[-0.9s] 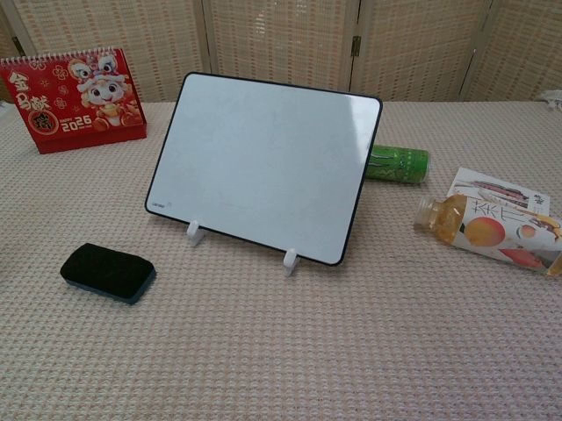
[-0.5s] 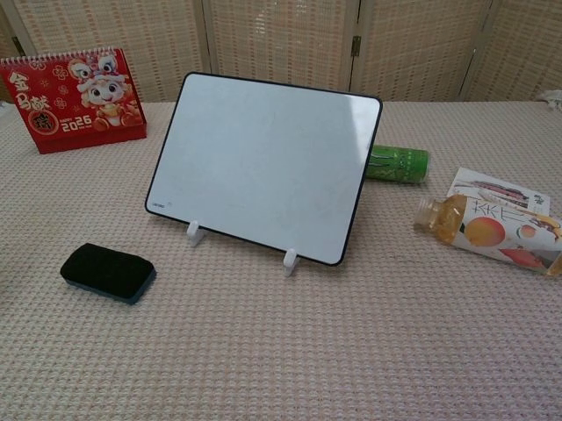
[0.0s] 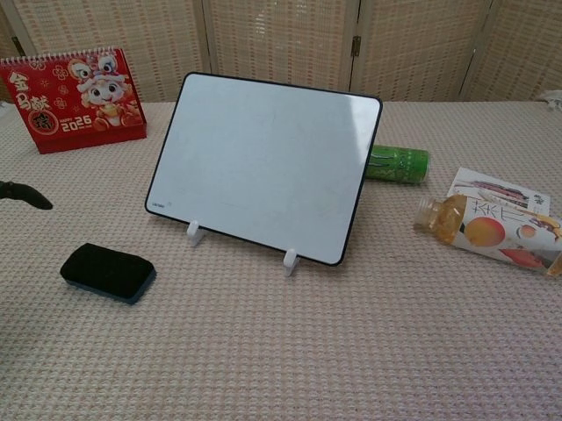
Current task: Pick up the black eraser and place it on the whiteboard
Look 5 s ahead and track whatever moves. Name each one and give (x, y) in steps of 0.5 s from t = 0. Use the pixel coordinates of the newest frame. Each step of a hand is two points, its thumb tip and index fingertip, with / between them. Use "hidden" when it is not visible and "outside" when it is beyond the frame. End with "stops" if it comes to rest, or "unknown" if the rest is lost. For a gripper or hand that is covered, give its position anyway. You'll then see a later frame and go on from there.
black eraser: (108, 273) (108, 273) (108, 273) (108, 273) (113, 262) (161, 198) (209, 159) (228, 150) (234, 157) stops
silver robot hand: (0, 274)/(51, 207) (50, 279)/(94, 225) (78, 285)/(118, 241) (86, 286)/(121, 249) (95, 275)/(122, 244) (146, 214)/(163, 177) (194, 176)/(207, 138) (216, 166)/(227, 130) (221, 173)/(232, 137) (222, 174)/(242, 101) (213, 184)/(235, 103)

